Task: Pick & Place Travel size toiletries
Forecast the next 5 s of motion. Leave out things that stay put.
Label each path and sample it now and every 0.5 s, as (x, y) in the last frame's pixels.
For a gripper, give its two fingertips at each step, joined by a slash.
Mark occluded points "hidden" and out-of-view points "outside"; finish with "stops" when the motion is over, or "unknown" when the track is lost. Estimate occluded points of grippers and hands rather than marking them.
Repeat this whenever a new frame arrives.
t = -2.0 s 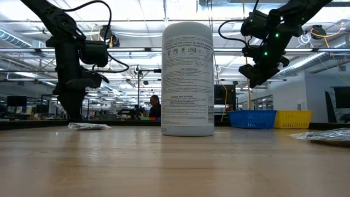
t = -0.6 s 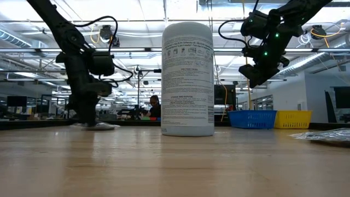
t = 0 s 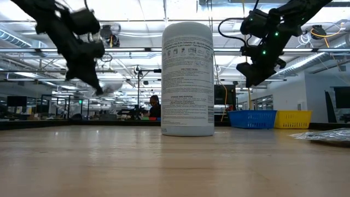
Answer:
bagged black cable: (108, 89) (114, 43) (131, 27) (157, 15) (168, 9) (169, 6) (171, 3) stops
robot's left gripper: (98, 93)/(98, 93) (106, 42)/(106, 42) (122, 29)/(122, 29) (148, 15)/(148, 15) outside outside stops
robot's right gripper: (249, 85)/(256, 83) (234, 80)/(241, 80) (233, 79)/(240, 79) (222, 56)/(228, 59) outside/(213, 0) outside outside outside outside outside outside

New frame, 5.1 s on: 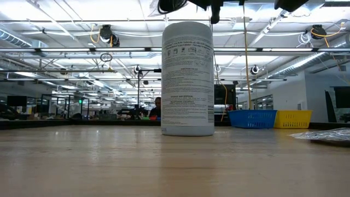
bagged black cable: (169, 3) (171, 3) (180, 8) (210, 28) (239, 49) (269, 69) (279, 89) (283, 99) (285, 106) (286, 110) (288, 116)
robot's left gripper: outside outside outside outside outside (153, 10)/outside (157, 23)/(162, 15) stops
robot's right gripper: outside outside outside (209, 14)/(210, 14) (246, 41)/(247, 41) (267, 64)/(268, 63) (277, 82)/(278, 82) (285, 98)/(286, 98) (284, 100)/(288, 98) (282, 101)/(289, 97) (280, 102)/(290, 96)

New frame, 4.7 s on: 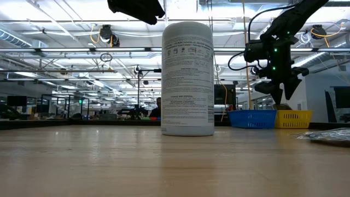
bagged dark round pad: (327, 136) (327, 136) (327, 136) (327, 136) (327, 136) (327, 136) (328, 136) (329, 136) (332, 135) (328, 128) (319, 105)
robot's left gripper: (157, 23)/(161, 14) (157, 23)/(161, 14) (157, 23)/(161, 14) (156, 23)/(160, 14) (152, 27)/(156, 19) stops
robot's right gripper: (281, 101)/(290, 96) (274, 104)/(285, 99) (265, 104)/(275, 102) (262, 96)/(269, 97) (301, 97)/(303, 101) (330, 122)/(329, 126) (345, 127)/(343, 134) (349, 127)/(345, 134) outside outside (326, 84)/(326, 84)

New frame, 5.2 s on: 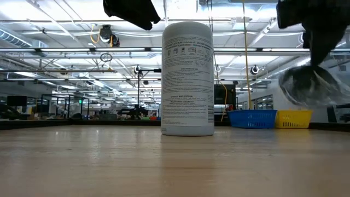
bagged dark round pad: (314, 87) (282, 69) (278, 69) (281, 72) (282, 88) (277, 97) (274, 102) (275, 105) hidden hidden hidden
robot's right gripper: (316, 66)/(316, 66) (290, 47)/(290, 47) (289, 51)/(289, 51) (294, 55)/(294, 55) (293, 72)/(293, 72) (288, 82)/(288, 82) (287, 92)/(287, 92) (288, 96)/(288, 96) (285, 90)/(292, 91) (276, 87)/(283, 91) (267, 73)/(270, 82)

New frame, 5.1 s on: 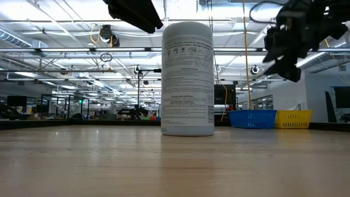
robot's right gripper: (264, 64)/(266, 74) (282, 27)/(278, 45) (312, 18)/(304, 42) outside outside outside outside outside outside outside (349, 90)/(349, 90)

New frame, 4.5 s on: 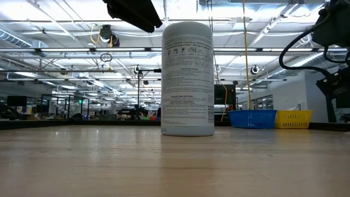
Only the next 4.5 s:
bagged dark round pad: hidden hidden hidden (266, 61) (272, 68) (277, 76) (275, 88) (274, 97) (274, 99) (272, 103)
robot's right gripper: outside (349, 90)/(349, 90) (294, 47)/(294, 47) (274, 36)/(274, 36) (281, 45)/(281, 45) (285, 54)/(285, 54) (280, 72)/(280, 72) (282, 82)/(282, 82) (282, 85)/(282, 85) (281, 85)/(284, 85)

